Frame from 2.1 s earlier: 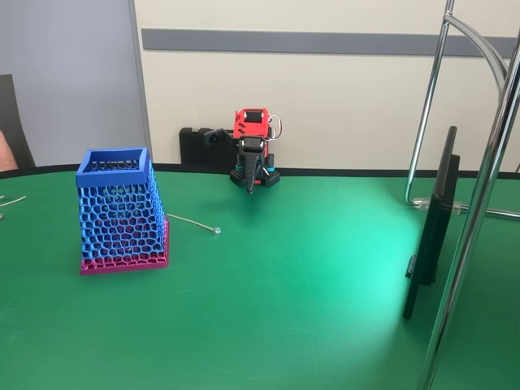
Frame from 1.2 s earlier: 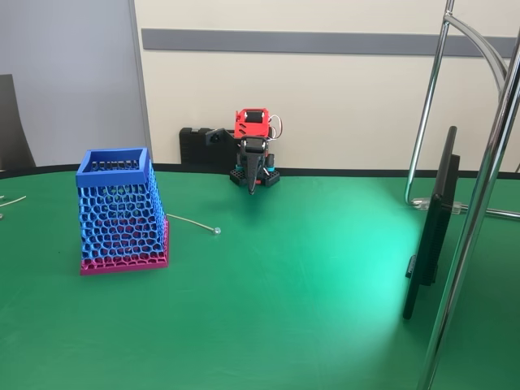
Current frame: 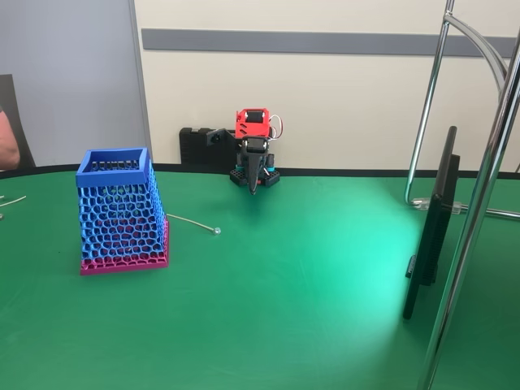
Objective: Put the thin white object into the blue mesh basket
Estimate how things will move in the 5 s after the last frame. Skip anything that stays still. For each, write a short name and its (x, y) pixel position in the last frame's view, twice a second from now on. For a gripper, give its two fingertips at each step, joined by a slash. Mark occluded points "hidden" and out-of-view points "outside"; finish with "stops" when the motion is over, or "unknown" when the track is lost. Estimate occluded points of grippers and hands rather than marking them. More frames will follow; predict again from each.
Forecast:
gripper: (253, 196)/(253, 196) (250, 199)/(250, 199) (243, 198)/(243, 198) (231, 202)/(231, 202) (221, 208)/(216, 209) (223, 216)/(215, 218) (218, 223)/(210, 225) (216, 226)/(208, 228) (216, 230)/(207, 232) (216, 231)/(212, 231) (218, 230)/(217, 230)

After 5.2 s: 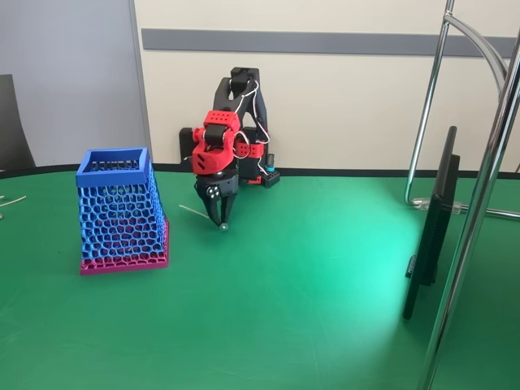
thin white stick with metal head: (204, 216) (206, 202) (190, 163) (132, 118) (121, 148) (109, 158) (117, 207) (119, 216) stops
gripper: (222, 226)/(221, 226) (231, 209)/(230, 209) (221, 169)/(220, 169) (150, 117)/(150, 116) (121, 139)/(120, 138) (108, 145)/(106, 144) (112, 136)/(102, 127) (137, 140)/(122, 123) (202, 162)/(195, 149) (238, 191)/(238, 188) (248, 195)/(248, 195)

